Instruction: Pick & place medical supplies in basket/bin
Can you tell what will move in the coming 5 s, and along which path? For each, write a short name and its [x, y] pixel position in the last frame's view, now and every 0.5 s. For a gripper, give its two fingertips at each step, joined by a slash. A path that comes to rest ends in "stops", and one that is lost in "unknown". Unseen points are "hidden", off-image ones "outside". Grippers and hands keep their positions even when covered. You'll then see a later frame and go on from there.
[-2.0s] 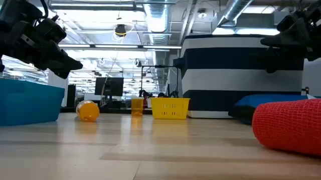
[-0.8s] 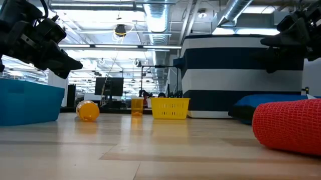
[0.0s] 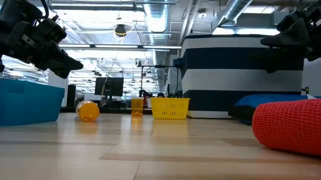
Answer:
robot's left gripper: [81, 68]/[81, 68] [82, 69]/[82, 69] [83, 71]/[83, 71] [83, 70]/[83, 70] [83, 68]/[83, 68] [82, 67]/[82, 67] [84, 68]/[84, 67] [84, 66]/[83, 66] [84, 74]/[83, 73] [95, 51]/[95, 49] [97, 49]/[96, 48]

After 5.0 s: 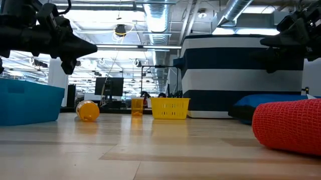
robot's left gripper: [97, 49]/[96, 48] [98, 46]/[98, 45] [98, 47]/[98, 46] [98, 46]/[98, 45] [98, 47]/[98, 46] [98, 46]/[98, 45] [98, 48]/[98, 46] [99, 46]/[98, 43] [95, 15]/[94, 11] [95, 18]/[95, 15] [95, 31]/[96, 22]
robot's right gripper: [258, 42]/[247, 55] [257, 38]/[247, 52] [253, 41]/[246, 55] [251, 39]/[245, 54] [251, 42]/[245, 56] [252, 44]/[245, 57] [249, 39]/[244, 52] [246, 38]/[243, 55] [243, 34]/[243, 52] [245, 28]/[243, 46] [246, 23]/[243, 43]

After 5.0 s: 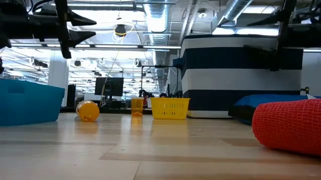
purple bandage roll: hidden hidden hidden hidden hidden hidden hidden hidden hidden [98, 91] [79, 58]
robot's left gripper: [95, 31]/[96, 22] [92, 47]/[100, 41] [81, 86]/[93, 85] [79, 79]/[91, 76] [78, 78]/[89, 76] [77, 90]/[89, 90] [76, 102]/[89, 103] [77, 106]/[88, 108] [80, 106]/[86, 107] [90, 88]/[95, 87] [66, 58]/[65, 52]
robot's right gripper: [246, 23]/[243, 43] [248, 13]/[246, 32] [250, 7]/[247, 27] outside outside outside outside outside outside outside outside

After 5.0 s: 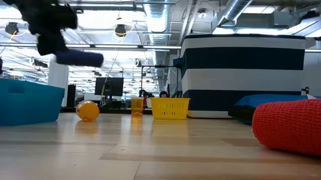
purple bandage roll: [79, 58] [21, 67] hidden hidden hidden hidden hidden hidden hidden hidden hidden
robot's left gripper: [66, 58]/[65, 52] [9, 64]/[0, 57] [9, 70]/outside [63, 53]/[64, 38] [70, 62]/[80, 61] [38, 82]/[52, 85] [22, 101]/[39, 106] [20, 111]/[35, 115] [90, 88]/[97, 86] [63, 55]/[64, 48] [11, 71]/[4, 66]

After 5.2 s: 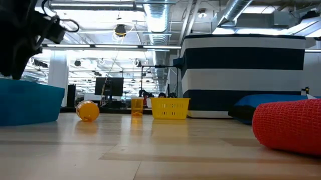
robot's left gripper: [16, 79]/[6, 76] [44, 51]/[32, 36] [87, 30]/[83, 16] [111, 9]/outside outside outside outside outside outside outside outside
robot's right gripper: outside outside outside outside outside outside outside [207, 15]/[223, 42] outside outside outside

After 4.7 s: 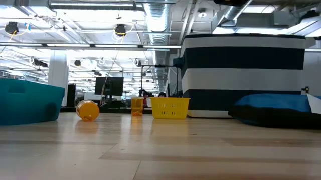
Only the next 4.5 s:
red bandage roll: hidden hidden [120, 4] [57, 27] [1, 53] [2, 76] stops
robot's left gripper: outside outside outside [50, 13]/[49, 13] outside outside outside outside outside [2, 54]/outside

